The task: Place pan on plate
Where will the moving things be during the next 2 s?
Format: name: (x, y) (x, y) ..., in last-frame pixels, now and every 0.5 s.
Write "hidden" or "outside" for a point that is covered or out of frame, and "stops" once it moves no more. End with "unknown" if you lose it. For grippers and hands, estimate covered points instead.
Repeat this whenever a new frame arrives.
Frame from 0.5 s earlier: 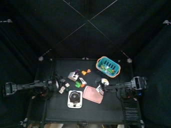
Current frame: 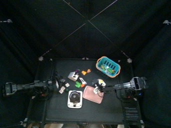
small gray pan: (95, 82) (90, 90) (89, 93) stops
robot's right gripper: (97, 87) (91, 95) (91, 98) stops

